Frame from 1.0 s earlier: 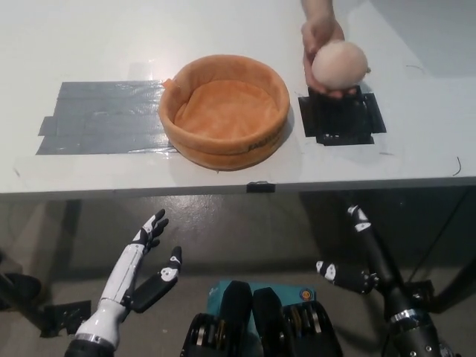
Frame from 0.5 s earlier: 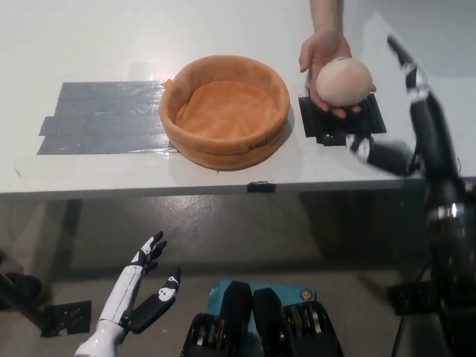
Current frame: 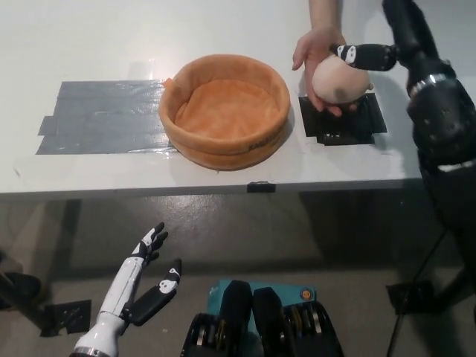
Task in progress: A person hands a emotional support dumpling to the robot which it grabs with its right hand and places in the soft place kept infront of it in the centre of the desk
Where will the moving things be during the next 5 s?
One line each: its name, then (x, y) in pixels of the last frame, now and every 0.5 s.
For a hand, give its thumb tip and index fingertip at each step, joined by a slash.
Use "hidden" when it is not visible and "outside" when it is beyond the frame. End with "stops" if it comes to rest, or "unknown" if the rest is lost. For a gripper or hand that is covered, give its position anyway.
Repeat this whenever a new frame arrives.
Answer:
pale pink plush dumpling: (341, 79) (345, 78) (346, 87) (347, 79) (347, 42) hidden (218, 86) (203, 108) (198, 115) stops
left white robot hand: (178, 260)/(162, 223) (178, 254)/(163, 216) (178, 252)/(163, 214) (179, 247)/(164, 210) (179, 247)/(164, 209) (179, 246)/(164, 209) (180, 244)/(164, 206) stops
right black robot hand: (331, 48)/(367, 0) (324, 82)/(344, 7) (327, 110)/(343, 44) (330, 95)/(350, 49) (309, 44)/(337, 1) (236, 21)/(261, 7) (202, 86)/(218, 41) (189, 119)/(201, 53) (178, 90)/(195, 8) (212, 121)/(241, 31) (266, 193)/(295, 104)
human hand: (295, 68)/(321, 109) (299, 68)/(326, 116) (301, 72)/(325, 122) (304, 70)/(326, 120) (303, 51)/(325, 99) outside outside outside outside outside outside

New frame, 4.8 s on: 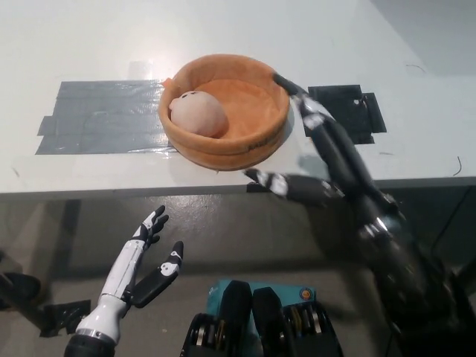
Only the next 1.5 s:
right black robot hand: (245, 173)/(274, 77) (297, 224)/(326, 146) (309, 260)/(337, 191) (302, 272)/(331, 206)

